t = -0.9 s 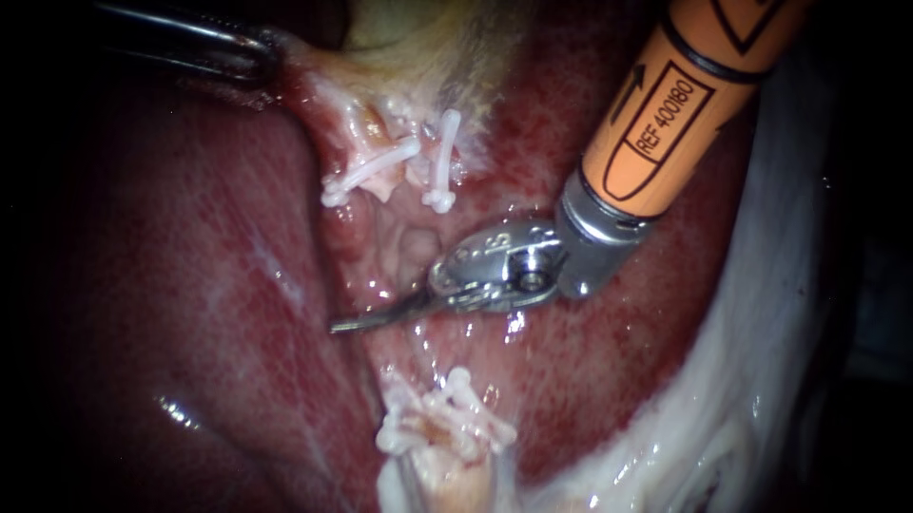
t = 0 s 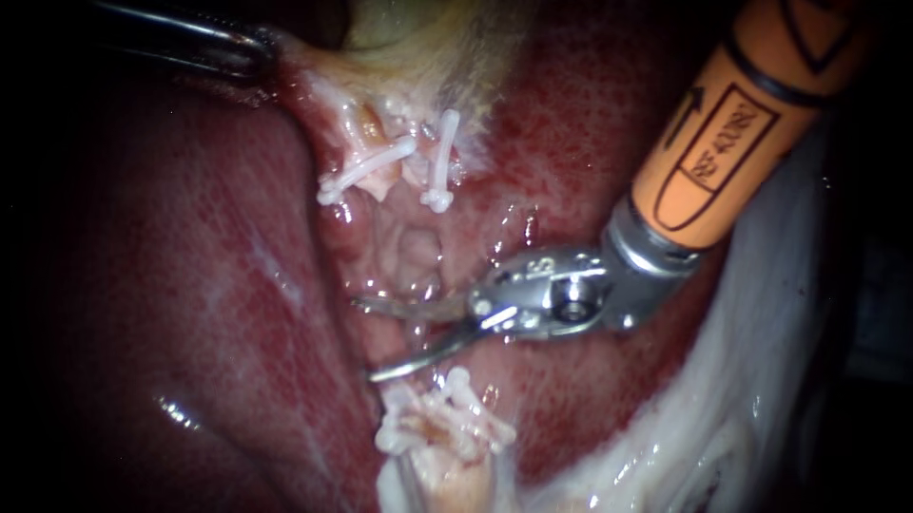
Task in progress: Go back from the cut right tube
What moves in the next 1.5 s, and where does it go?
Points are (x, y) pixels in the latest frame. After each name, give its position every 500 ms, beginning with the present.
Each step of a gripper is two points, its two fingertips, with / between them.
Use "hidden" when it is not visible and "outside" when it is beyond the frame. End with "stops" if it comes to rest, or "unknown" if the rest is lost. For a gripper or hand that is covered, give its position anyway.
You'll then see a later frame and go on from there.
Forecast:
gallbladder with clipped tube stumps: (404, 73) (404, 73) (412, 77) (434, 93)
left gripper: (281, 46)/(275, 73) (282, 46)/(276, 71) (297, 57)/(290, 83) (342, 103)/(332, 130)
right gripper: (351, 299)/(369, 378) (516, 272)/(526, 367) (595, 245)/(606, 341) (595, 247)/(606, 342)

